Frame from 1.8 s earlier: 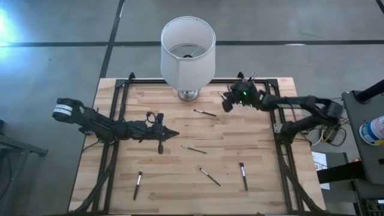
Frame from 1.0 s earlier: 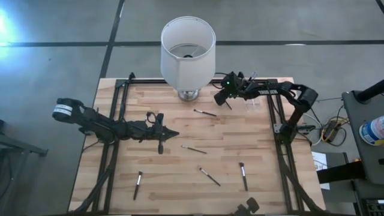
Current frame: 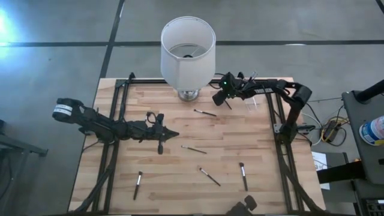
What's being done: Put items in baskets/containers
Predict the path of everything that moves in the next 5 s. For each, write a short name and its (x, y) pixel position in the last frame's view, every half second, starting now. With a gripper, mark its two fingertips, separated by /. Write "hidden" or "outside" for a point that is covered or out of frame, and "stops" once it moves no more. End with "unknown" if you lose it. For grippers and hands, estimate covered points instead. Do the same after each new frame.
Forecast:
robot's right gripper: (218, 94)/(221, 92) (219, 94)/(221, 93) (221, 93)/(221, 93) (228, 94)/(228, 94) (235, 97)/(235, 97) (222, 99)/(224, 97) (217, 98)/(219, 96) (215, 99)/(217, 98) (215, 101)/(217, 99) (217, 99)/(217, 99) (218, 96)/(218, 96)

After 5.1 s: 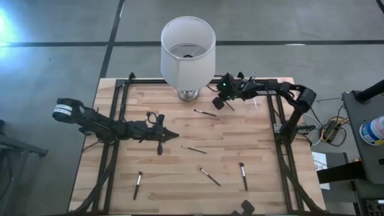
thin black makeup brush: (227, 103) (232, 98) (247, 88) (249, 86) (251, 89) (251, 93) stops
robot's left gripper: (179, 135)/(179, 135) (179, 136)/(179, 136) (179, 136)/(179, 136) (179, 136)/(179, 136) (179, 136)/(179, 136) (179, 136)/(179, 136) (179, 136)/(179, 136) (170, 137)/(170, 137) (167, 131)/(167, 131) stops
robot's right gripper: (218, 95)/(218, 95) (227, 91)/(227, 91) (251, 77)/(251, 77) (259, 74)/(259, 74) (254, 79)/(254, 79) (256, 82)/(256, 82) (252, 80)/(255, 80) (239, 97)/(239, 97) (234, 108)/(234, 108) stops

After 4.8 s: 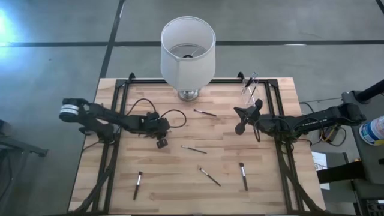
slim black and silver makeup brush: (158, 134) (160, 136) (164, 139) (167, 140) (167, 140) (167, 140) (167, 140) (167, 140) hidden hidden hidden
robot's left gripper: (166, 130)/(167, 133) (166, 135)/(166, 135) (172, 133)/(172, 133) (168, 133)/(168, 133) (166, 132)/(166, 132) (169, 135)/(169, 135) (166, 132)/(166, 132) (168, 132)/(168, 132) (177, 142)/(177, 142) (181, 145)/(181, 148) (183, 145)/(183, 147)
robot's right gripper: (234, 108)/(234, 108) (234, 109)/(234, 109) (233, 109)/(233, 109) (233, 109)/(233, 109) (233, 110)/(233, 110) (233, 110)/(233, 110) (233, 110)/(233, 110) (232, 110)/(232, 110) (226, 117)/(226, 117) (219, 119)/(219, 119) (218, 120)/(218, 120)

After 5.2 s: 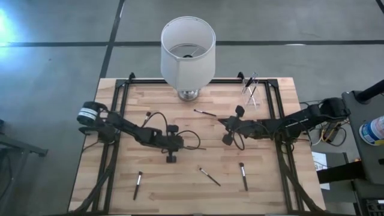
fine-tipped makeup brush: (193, 148) (193, 148) (194, 147) (194, 147) (194, 145) (194, 138) (190, 131) (185, 135) stops
robot's left gripper: (181, 146)/(181, 146) (182, 146)/(182, 146) (183, 146)/(183, 146) (183, 146)/(183, 146) (185, 144)/(185, 145) (180, 135)/(181, 138) (182, 132)/(182, 135) (188, 135)/(188, 138) (190, 137)/(190, 137) stops
robot's right gripper: (218, 120)/(218, 120) (211, 135)/(211, 134) (201, 148)/(202, 142) (201, 149)/(202, 147) (202, 147)/(202, 147) (202, 140)/(202, 140) (194, 135)/(194, 134) (192, 138)/(192, 138) (192, 139)/(192, 138) (196, 136)/(197, 130) (189, 137)/(189, 131)

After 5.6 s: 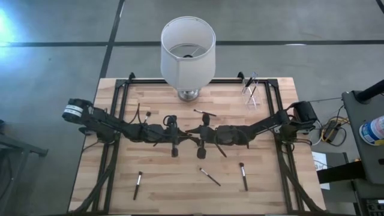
fine-tipped makeup brush: (184, 135) (203, 120) (226, 101) (247, 86) (250, 86) stops
robot's left gripper: (192, 136)/(192, 136) (191, 132)/(191, 135) (185, 131)/(185, 134) (183, 132)/(184, 133) (183, 132)/(184, 133) (183, 132)/(184, 133) (183, 132)/(183, 134) (183, 133)/(183, 134) (173, 141)/(173, 141) (173, 134)/(174, 137) (179, 135)/(179, 138)
robot's right gripper: (185, 135)/(185, 132) (187, 133)/(187, 132) (224, 97)/(224, 97) (253, 77)/(253, 77) (253, 79)/(253, 79) (250, 80)/(253, 80) (252, 81)/(253, 81) (247, 90)/(247, 90) (236, 106)/(236, 106) (230, 109)/(230, 109) (225, 111)/(225, 110)

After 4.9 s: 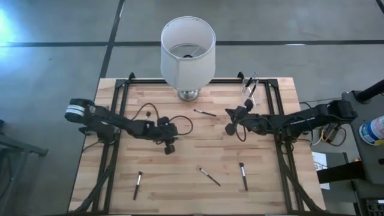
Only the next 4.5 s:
slim black and silver makeup brush: (167, 140) (167, 140) (167, 141) (168, 144) (169, 145) (169, 145) (169, 145) (174, 142) (181, 139) (186, 137)
robot's left gripper: (177, 135)/(178, 138) (178, 137)/(179, 139) (177, 141)/(177, 141) (181, 138)/(181, 138) (181, 141)/(181, 141) (184, 142)/(184, 145) (183, 142)/(183, 144) (185, 139)/(185, 139) (194, 133)/(194, 133) (195, 132)/(195, 132)
robot's right gripper: (225, 110)/(225, 110) (224, 113)/(224, 113) (224, 113)/(224, 112) (224, 115)/(224, 115) (223, 121)/(223, 121) (222, 120)/(222, 120) (222, 120)/(222, 120) (223, 121)/(223, 121) (220, 124)/(220, 124) (201, 134)/(202, 130)

